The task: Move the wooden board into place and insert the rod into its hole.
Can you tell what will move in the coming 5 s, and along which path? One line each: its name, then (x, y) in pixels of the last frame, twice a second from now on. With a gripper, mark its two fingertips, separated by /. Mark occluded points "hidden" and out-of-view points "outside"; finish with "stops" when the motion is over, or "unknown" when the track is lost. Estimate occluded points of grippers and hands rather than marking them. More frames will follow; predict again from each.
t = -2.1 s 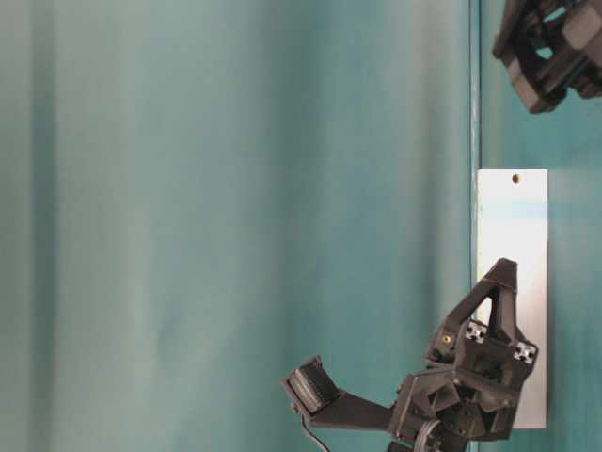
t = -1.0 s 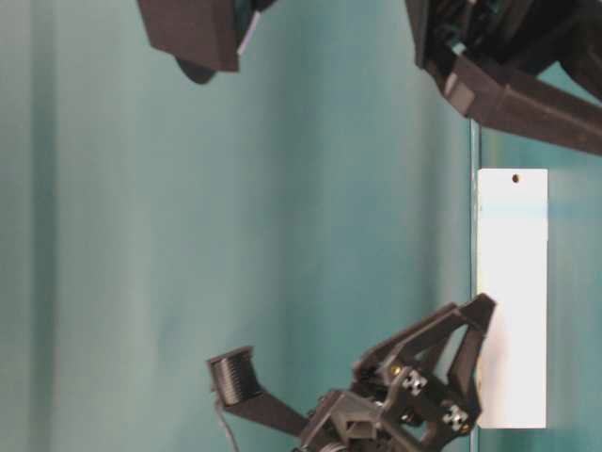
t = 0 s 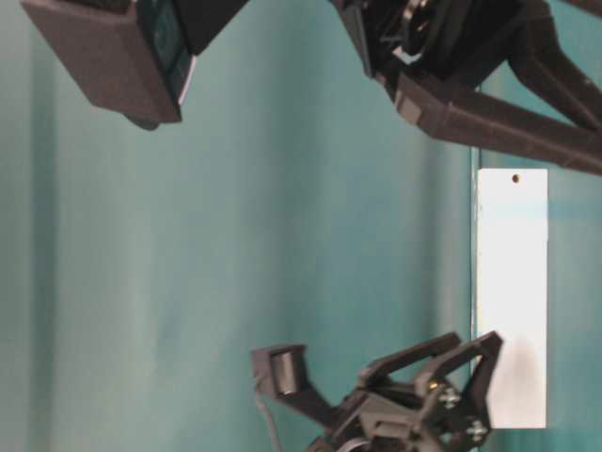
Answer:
white wooden board: (512, 299) (512, 299) (509, 298) (506, 299) (501, 288) (490, 260) (513, 197) (543, 126) (574, 55) (597, 61) hidden
left gripper: (499, 336)/(457, 335) (532, 329)/(482, 334) (540, 325)/(498, 333) (536, 325)/(508, 331) (532, 314)/(505, 321) (523, 289)/(496, 296) (544, 208)/(524, 215) (572, 113)/(560, 120) (600, 18)/(596, 25) (600, 1)/(600, 1) (600, 0)/(600, 0)
right gripper: (600, 174)/(600, 66) (600, 170)/(600, 58) (600, 173)/(600, 59) (588, 173)/(600, 68) (470, 187)/(493, 117) (237, 201)/(226, 197) (175, 203)/(140, 197) (157, 202)/(99, 178) (138, 201)/(58, 159) (137, 201)/(56, 158) (123, 207)/(35, 166)

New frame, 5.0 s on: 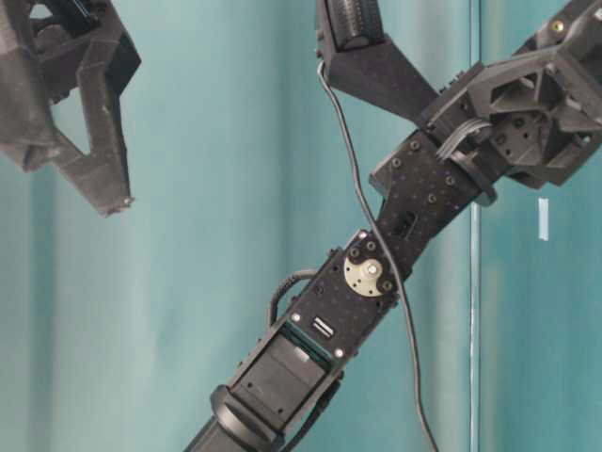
left gripper: (600, 0)/(600, 0) (600, 0)/(600, 0) (600, 35)/(599, 42) (600, 118)/(594, 124) (600, 163)/(597, 146) (600, 169)/(600, 141) (600, 169)/(600, 137) (600, 167)/(600, 134) (600, 164)/(600, 131) stops
right gripper: (122, 207)/(34, 166) (124, 208)/(36, 167) (151, 205)/(74, 165) (212, 202)/(165, 174) (359, 231)/(342, 214) (600, 292)/(600, 254) (600, 301)/(600, 264) (600, 307)/(600, 270) (600, 306)/(600, 271) (600, 294)/(600, 265) (600, 274)/(600, 259)

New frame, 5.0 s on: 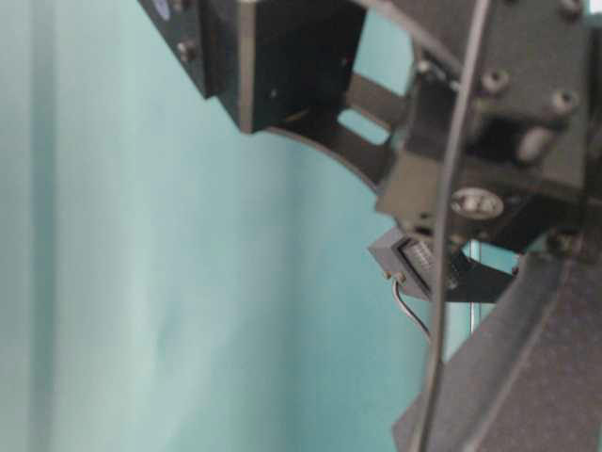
small wooden rod: hidden hidden hidden (500, 259) (404, 97) (405, 5) (467, 31) (543, 78) (587, 85) (590, 86) (594, 83)
left gripper: (600, 160)/(600, 127) (600, 160)/(600, 127) (600, 160)/(600, 127) (600, 155)/(600, 126) (600, 154)/(600, 124) (600, 126)/(600, 110) (600, 115)/(600, 112) stops
right gripper: (600, 273)/(600, 259) (600, 269)/(600, 255) (600, 311)/(600, 292) (488, 313)/(500, 289) (384, 137)/(396, 120) (383, 36)/(394, 23) (442, 54)/(457, 43) (518, 97)/(533, 85) (559, 105)/(577, 92) (561, 108)/(581, 95) (570, 103)/(590, 90)

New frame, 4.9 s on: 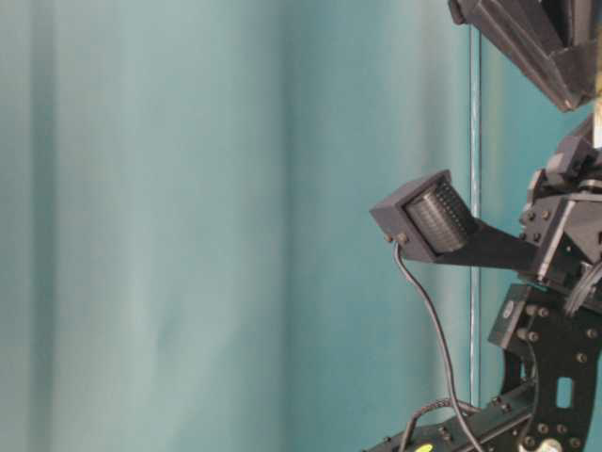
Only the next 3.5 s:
small wooden rod: (595, 86) (590, 75) (594, 74) (594, 77) hidden hidden (593, 74) (592, 80)
left gripper: (600, 112)/(600, 108) (600, 111)/(600, 107) (600, 109)/(600, 105) (600, 110)/(600, 106) (600, 110)/(600, 106) (600, 110)/(600, 106) (600, 110)/(600, 106) (600, 141)/(600, 115)
right gripper: (569, 108)/(589, 95) (575, 85)/(594, 72) (580, 82)/(598, 70) (582, 89)/(598, 76) (558, 81)/(575, 65) (498, 65)/(517, 39) (439, 49)/(461, 13) (472, 23)/(481, 15)

